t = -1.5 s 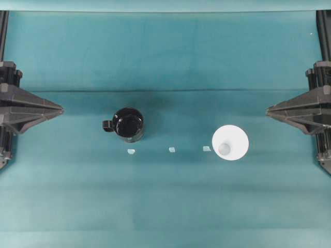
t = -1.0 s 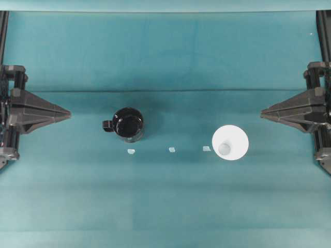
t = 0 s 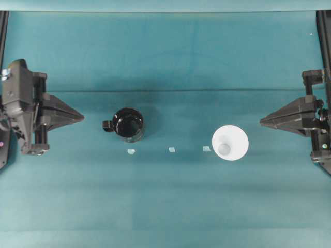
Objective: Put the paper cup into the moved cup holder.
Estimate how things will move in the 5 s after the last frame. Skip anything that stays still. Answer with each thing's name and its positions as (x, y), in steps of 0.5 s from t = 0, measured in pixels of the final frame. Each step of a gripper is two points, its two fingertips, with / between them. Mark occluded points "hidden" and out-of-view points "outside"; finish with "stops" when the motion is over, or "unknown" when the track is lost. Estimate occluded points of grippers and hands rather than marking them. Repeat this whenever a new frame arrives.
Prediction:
black cup holder with handle: (127, 125) (127, 125) (127, 125) (127, 125) (127, 125) (127, 124) (135, 124) (155, 124) (171, 125) (171, 131) (170, 137)
robot's left gripper: (88, 118)/(88, 119) (93, 108)/(94, 138) (95, 111)/(96, 141) (107, 116)/(108, 144) (113, 111)/(115, 139) (113, 113)/(115, 138) (116, 121)/(116, 128) (128, 116)/(128, 124) (161, 131)/(161, 139) (160, 136)/(159, 144) (158, 139)/(158, 147)

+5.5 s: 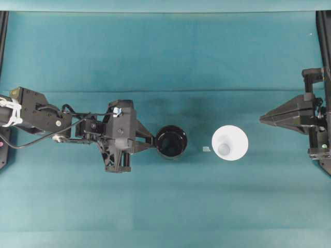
robot's left gripper: (158, 140)/(157, 148) (160, 141)/(159, 148) (160, 131)/(159, 159) (155, 130)/(154, 158) (132, 127)/(131, 156) (126, 126)/(125, 156) stops
robot's right gripper: (265, 117)/(265, 116) (265, 117)/(265, 116) (265, 117)/(265, 116) (266, 119)/(266, 118) (267, 123)/(267, 120) (249, 140)/(255, 106) (240, 143)/(250, 111) (228, 146)/(239, 116) (229, 139)/(242, 112) (224, 140)/(237, 113) (227, 136)/(233, 125)

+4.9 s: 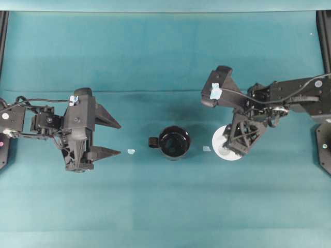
white paper cup: (230, 143) (232, 144) (227, 130) (195, 122) (178, 128) (175, 136) (174, 140) stops
robot's right gripper: (226, 138)/(235, 119) (232, 132)/(233, 132) (227, 117)/(227, 116) (197, 108)/(197, 107) (178, 114)/(179, 114) (176, 124)/(176, 124) (176, 126)/(176, 126) (175, 127)/(175, 127) (171, 140)/(179, 116) (170, 139)/(179, 112) (169, 136)/(178, 109)

